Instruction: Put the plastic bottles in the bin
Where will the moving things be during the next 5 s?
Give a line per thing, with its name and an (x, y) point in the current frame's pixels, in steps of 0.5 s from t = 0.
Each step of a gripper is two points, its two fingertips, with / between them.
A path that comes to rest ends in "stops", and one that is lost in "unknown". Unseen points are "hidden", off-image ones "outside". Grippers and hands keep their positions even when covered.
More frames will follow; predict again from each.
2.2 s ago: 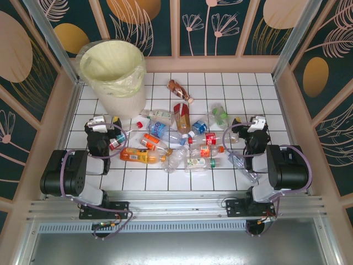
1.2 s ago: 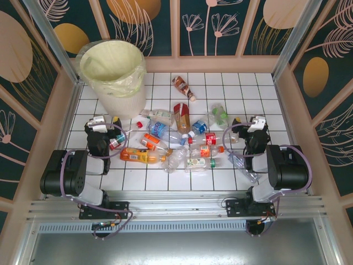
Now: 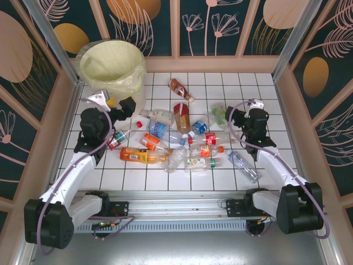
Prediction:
clear bottle with green label: (220, 116) (220, 116) (220, 116) (220, 116) (220, 116) (221, 115) (222, 113) (215, 100) (194, 94) (179, 95) (170, 97)
robot's left gripper: (115, 98)/(131, 96) (139, 85)/(151, 91) (139, 92)/(151, 97) (138, 91)/(150, 97) (138, 91)/(150, 97) (137, 91)/(149, 97) (137, 91)/(149, 97) (143, 99)/(154, 101) (163, 96)/(168, 101) (169, 89)/(169, 95) (170, 85)/(168, 90)
robot's right gripper: (231, 108)/(250, 113) (221, 107)/(237, 108) (221, 119)/(235, 119) (222, 124)/(234, 124) (220, 129)/(231, 129) (221, 130)/(229, 129) (221, 129)/(228, 129) (216, 116)/(223, 115) (193, 113)/(197, 111) (179, 117)/(181, 115) (172, 121)/(172, 119)

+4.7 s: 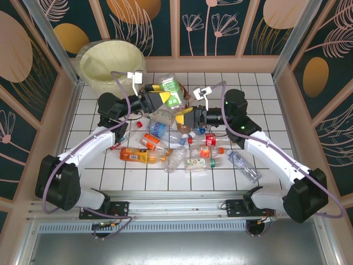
clear bottle with green label: (173, 96) (167, 98) (168, 98) (166, 97) (154, 80) (127, 43) (115, 59) hidden hidden hidden hidden
robot's left gripper: (170, 88)/(169, 93) (170, 86)/(167, 91) (169, 86)/(169, 92) (170, 87)/(170, 91) (148, 63)/(152, 65) (116, 31)/(128, 32) (108, 48)/(120, 49) (112, 65)/(123, 66) (117, 75)/(127, 77) (118, 78)/(131, 80) (116, 77)/(133, 78)
robot's right gripper: (176, 118)/(177, 116) (172, 121)/(172, 119) (174, 121)/(174, 118) (175, 123)/(176, 119) (180, 125)/(183, 116) (187, 123)/(193, 115) (190, 122)/(199, 114) stops

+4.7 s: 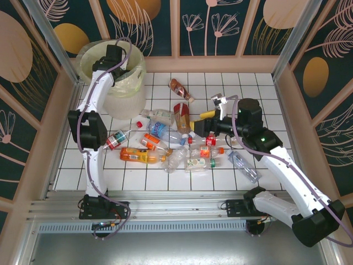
white-labelled bottle with green neck: (202, 163) (202, 163) (202, 163) (202, 163) (202, 163) (202, 163) (202, 164) (202, 164) (201, 164) (202, 164) (202, 155)
robot's left gripper: (117, 78)/(132, 79) (114, 74)/(132, 75) (101, 59)/(123, 56) (118, 74)/(136, 76) (141, 103)/(151, 106) (141, 105)/(150, 110) (141, 105)/(150, 111) (142, 106)/(151, 111) (143, 107)/(151, 112) (144, 108)/(153, 113) (151, 114)/(160, 119)
robot's right gripper: (191, 123)/(200, 116) (191, 122)/(201, 116) (193, 119)/(205, 114) (198, 121)/(211, 118) (207, 135)/(220, 136) (209, 156)/(221, 163) (210, 158)/(219, 170) (209, 157)/(215, 167) (210, 155)/(215, 164) (211, 153)/(215, 159) (213, 146)/(217, 151)

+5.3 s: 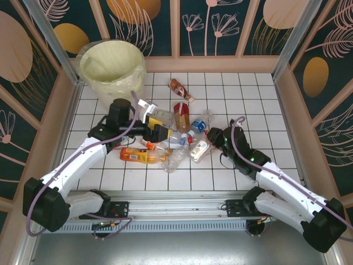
white-labelled bottle with green neck: (202, 147) (198, 141) (196, 137) (196, 132) (196, 130) (193, 121) (184, 88) (162, 63) (142, 53) (135, 49) hidden
robot's left gripper: (162, 124)/(172, 131) (181, 132)/(189, 142) (189, 132)/(194, 140) (190, 135)/(194, 141) (192, 135)/(195, 139) (190, 132)/(193, 135) (179, 95)/(187, 99) (156, 74)/(167, 77) (136, 63)/(148, 65) (123, 57)/(135, 58) (109, 55)/(120, 55)
robot's right gripper: (211, 131)/(216, 135) (201, 122)/(207, 123) (197, 118)/(201, 117) (198, 112)/(201, 112) (198, 111)/(202, 111) (197, 113)/(206, 110) (204, 108)/(217, 103) (205, 106)/(219, 102) (202, 112)/(216, 107) (201, 112)/(215, 108) (201, 115)/(215, 111)

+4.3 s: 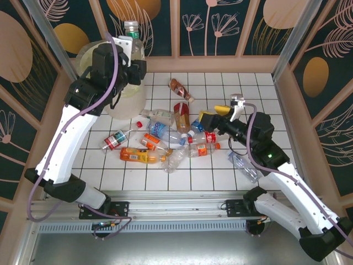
robot's left gripper: (128, 61)/(141, 63) (112, 53)/(123, 54) (110, 64)/(120, 63) (114, 73)/(124, 73) (112, 73)/(126, 73) (108, 72)/(128, 71) (97, 58)/(120, 57) (134, 102)/(151, 105) (160, 137)/(174, 143) (171, 155)/(182, 163) (175, 158)/(186, 165)
robot's right gripper: (201, 112)/(215, 108) (201, 113)/(215, 108) (202, 117)/(216, 113) (201, 118)/(216, 114) (201, 119)/(216, 116) (201, 120)/(215, 116) (201, 125)/(216, 122) (205, 137)/(219, 138) (202, 147)/(216, 147) (206, 143)/(221, 143) (208, 144)/(224, 143)

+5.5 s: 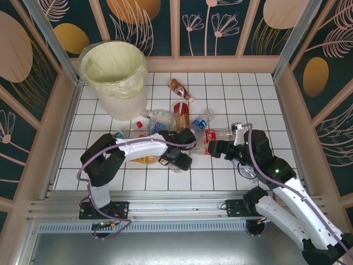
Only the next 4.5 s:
clear unlabelled bottle with white cap: (182, 157) (181, 153) (188, 136) (179, 89) (149, 54) hidden hidden hidden hidden hidden
robot's left gripper: (173, 160)/(185, 166) (174, 156)/(184, 161) (180, 141)/(189, 146) (175, 99)/(186, 102) (145, 57)/(157, 59) (113, 55)/(125, 54) (109, 67)/(120, 67) (109, 79)/(120, 78) (105, 83)/(119, 82) (104, 81)/(119, 79)
robot's right gripper: (209, 144)/(224, 143) (209, 142)/(223, 141) (205, 136)/(216, 128) (204, 132)/(213, 116) (200, 125)/(209, 109) (200, 120)/(210, 105) (200, 121)/(210, 107) stops

